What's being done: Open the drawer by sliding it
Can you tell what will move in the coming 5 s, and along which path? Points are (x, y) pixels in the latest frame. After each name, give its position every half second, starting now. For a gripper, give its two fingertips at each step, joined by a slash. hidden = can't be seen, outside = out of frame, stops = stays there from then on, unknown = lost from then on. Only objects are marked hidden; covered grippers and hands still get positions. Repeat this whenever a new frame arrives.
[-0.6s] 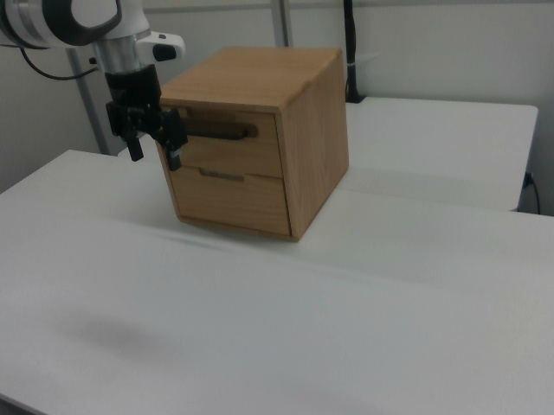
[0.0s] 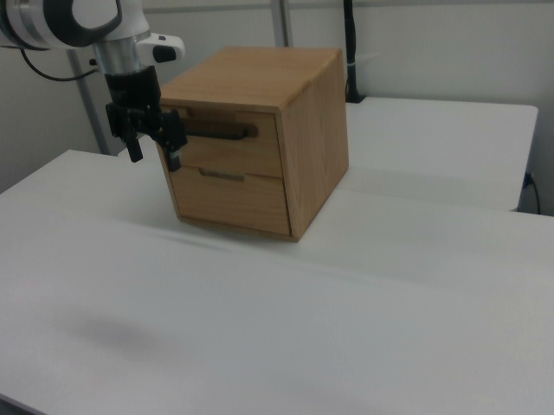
wooden drawer with black handle: (222, 137) (222, 137) (222, 137) (222, 137) (222, 137) (222, 137) (221, 138) (210, 150) (199, 163) (192, 170) (187, 175)
gripper: (176, 169)/(141, 161) (178, 166)/(144, 158) (180, 158)/(160, 138) (186, 153)/(188, 121) (203, 146)/(211, 117) (206, 150)/(211, 130) (209, 147)/(211, 136) (204, 148)/(206, 142) (183, 166)/(184, 160) (163, 191)/(164, 184) (150, 203)/(151, 196)

